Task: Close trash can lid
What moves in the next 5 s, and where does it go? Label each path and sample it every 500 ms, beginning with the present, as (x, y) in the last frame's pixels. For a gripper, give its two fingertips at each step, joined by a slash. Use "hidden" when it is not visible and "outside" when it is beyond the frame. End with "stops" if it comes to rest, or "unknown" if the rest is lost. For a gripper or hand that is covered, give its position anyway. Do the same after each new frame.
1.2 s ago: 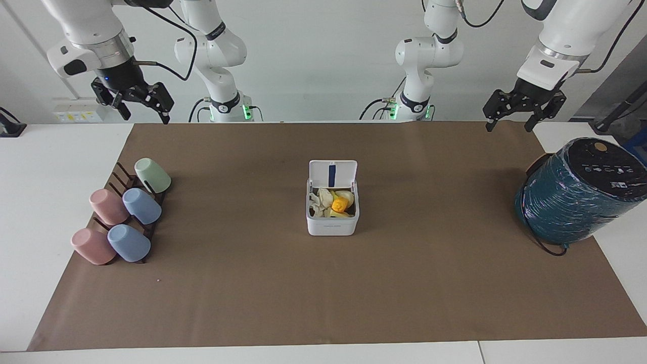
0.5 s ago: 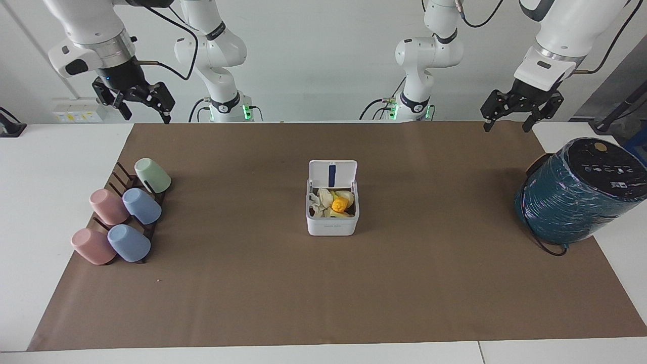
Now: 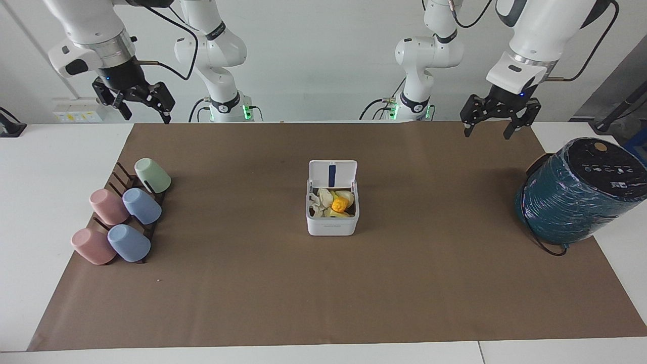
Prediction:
white trash can lid: (333, 174) (333, 174) (333, 174) (333, 174) (333, 174) (333, 178) (333, 186) (333, 193) stops
robot's left gripper: (466, 135)/(502, 137) (401, 131)/(435, 134) (374, 133)/(382, 135) (350, 142)/(351, 142) (335, 157)/(335, 157) (331, 172)/(331, 172) (332, 187)/(332, 187) (330, 202)/(331, 202) (328, 208)/(328, 208) (328, 207)/(328, 207) (342, 189)/(343, 189)

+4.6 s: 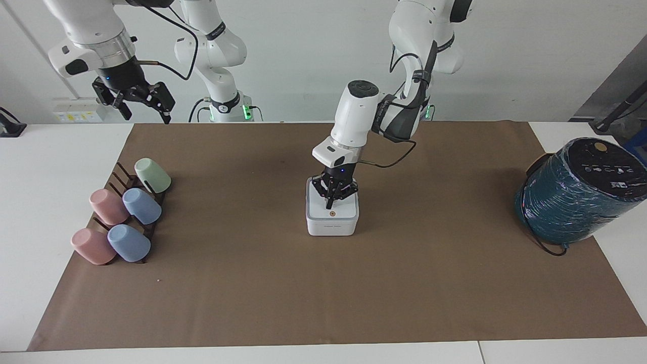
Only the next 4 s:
robot's left gripper: (329, 206)/(329, 206) (347, 185)/(348, 185) (386, 174)/(394, 175) (426, 171)/(458, 172) (466, 149)/(501, 150) (490, 130)/(526, 130) (494, 118)/(530, 119) stops

